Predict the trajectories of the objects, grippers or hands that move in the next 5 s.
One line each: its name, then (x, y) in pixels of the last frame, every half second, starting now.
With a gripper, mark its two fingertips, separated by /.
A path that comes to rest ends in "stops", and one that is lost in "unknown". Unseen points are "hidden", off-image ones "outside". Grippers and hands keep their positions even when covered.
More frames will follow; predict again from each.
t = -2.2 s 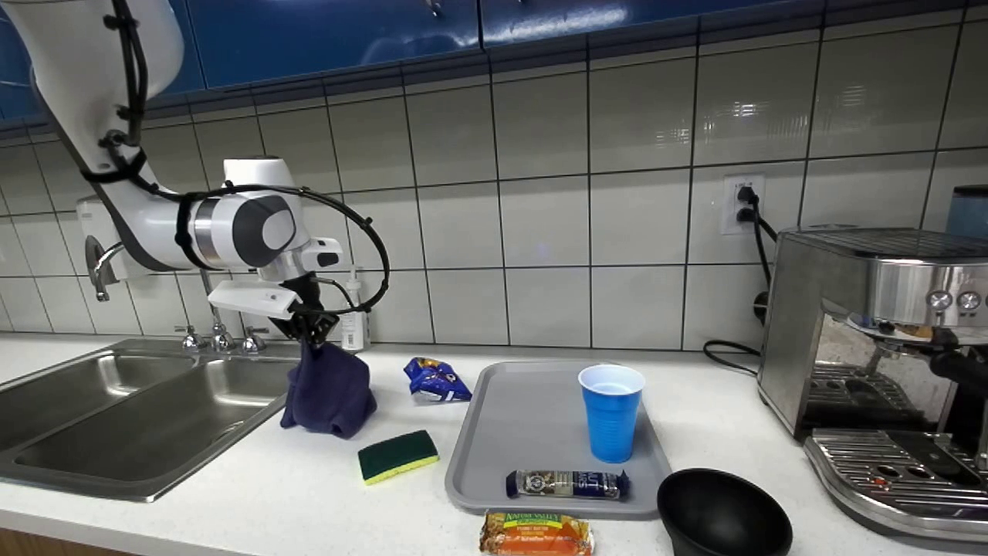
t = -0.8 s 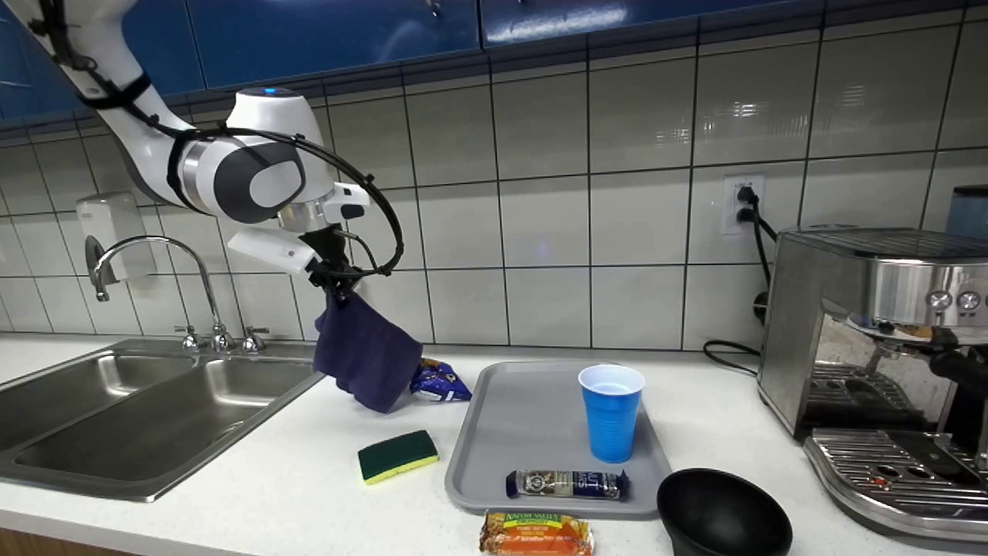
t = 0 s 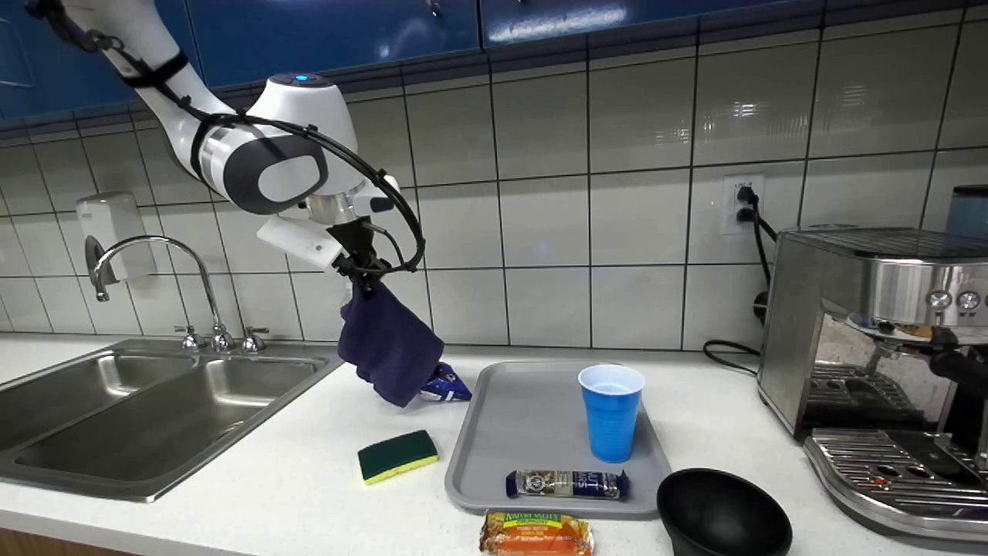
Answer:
dark purple cloth: (387, 344) (400, 339) (418, 335) (444, 335) (467, 335) (493, 337) (518, 342) (538, 349) (545, 356) (546, 367) (545, 378)
gripper: (369, 297)/(366, 296) (381, 291)/(378, 290) (400, 283)/(397, 282) (423, 284)/(420, 283) (446, 283)/(443, 282) (474, 285)/(471, 283) (500, 291)/(497, 289) (520, 296)/(517, 294) (532, 303)/(529, 302) (543, 313)/(540, 311) (550, 321)/(547, 319)

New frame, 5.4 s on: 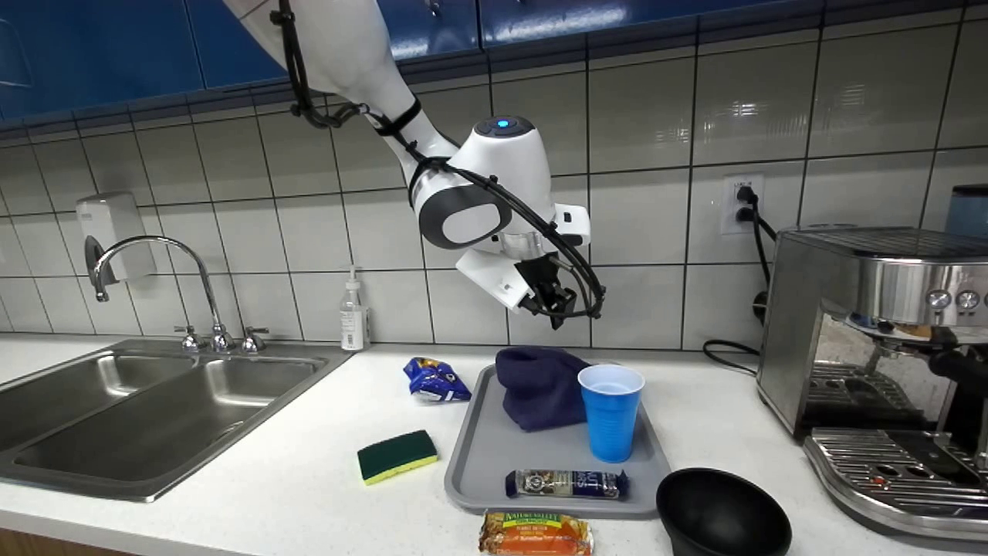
gripper: (558, 326)/(538, 315) (565, 327)/(528, 306) (558, 327)/(521, 307) (542, 331)/(504, 312) (520, 338)/(480, 320) (499, 337)/(457, 323) (483, 340)/(437, 331) (480, 340)/(433, 334) (481, 341)/(434, 335) (478, 341)/(431, 338) (470, 346)/(424, 345)

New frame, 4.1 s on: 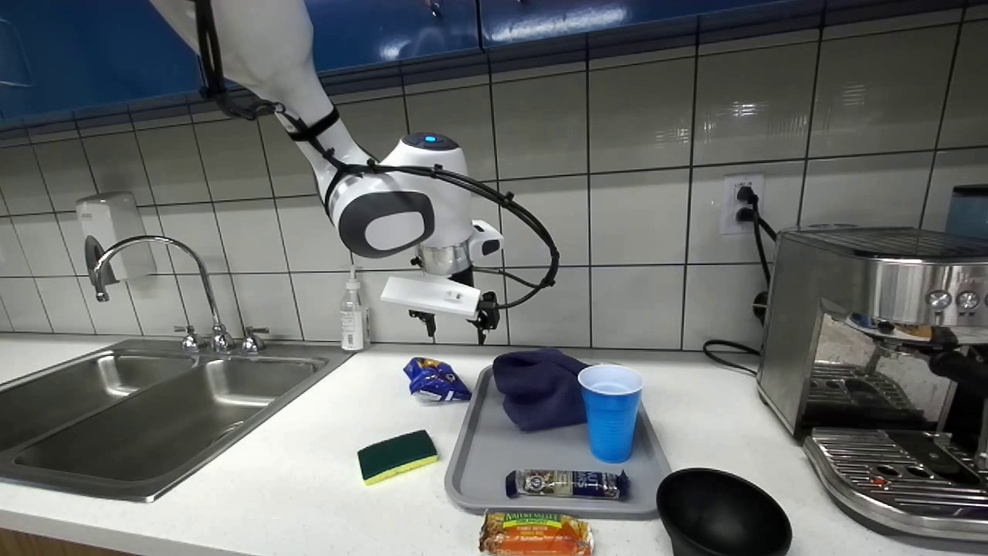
gripper: (481, 341)/(434, 336) (476, 342)/(429, 340) (469, 347)/(424, 347) (470, 354)/(425, 356) (466, 358)/(422, 365) (465, 362)/(421, 372) (464, 365)/(424, 374) (451, 373)/(436, 376) (442, 375)/(442, 375) (440, 366)/(439, 366) (444, 355)/(444, 355)

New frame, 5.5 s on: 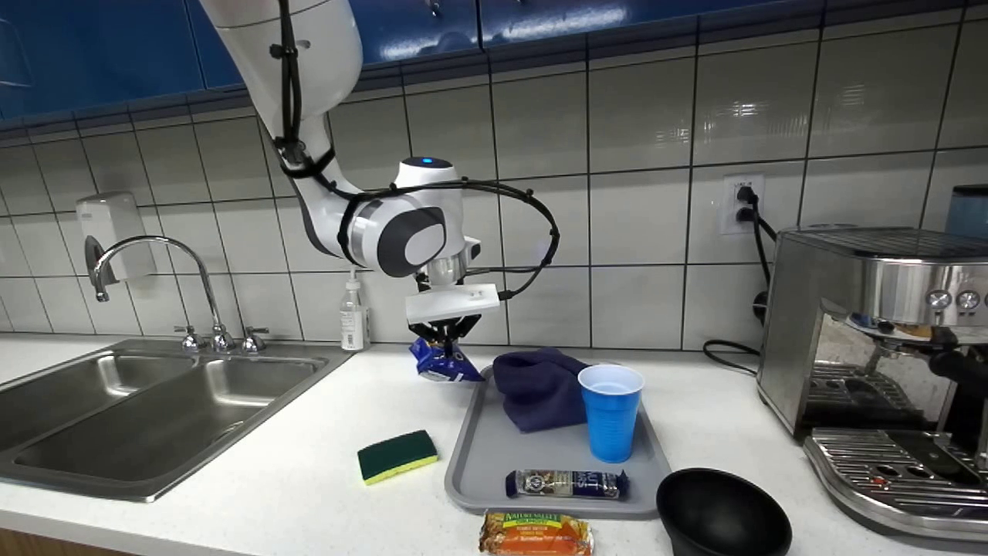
blue snack bag: (443, 361) (437, 367) (445, 380) (459, 395) (479, 410) (486, 420) (493, 430) (499, 437) stops
gripper: (449, 355)/(448, 355) (442, 359)/(441, 359) (446, 368)/(445, 368) (465, 385)/(464, 385) (488, 398)/(487, 398) (498, 406)/(498, 406) (500, 418)/(499, 418) (500, 424)/(499, 424) (506, 424)/(501, 425) (520, 413)/(482, 423) (515, 394)/(459, 409)

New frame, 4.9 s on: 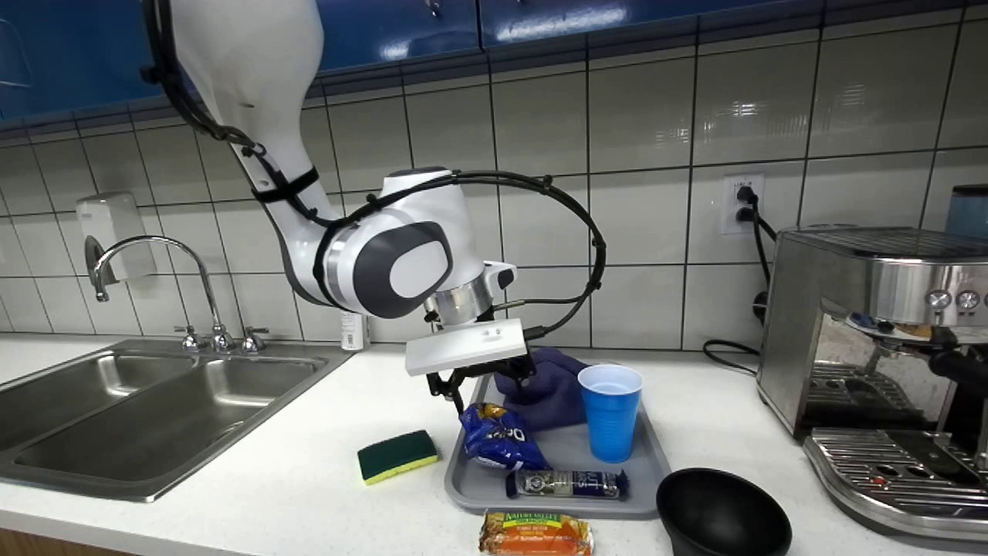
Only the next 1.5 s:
gripper: (520, 398)/(464, 412) (493, 391)/(435, 404) (458, 387)/(395, 400) (437, 382)/(371, 396)

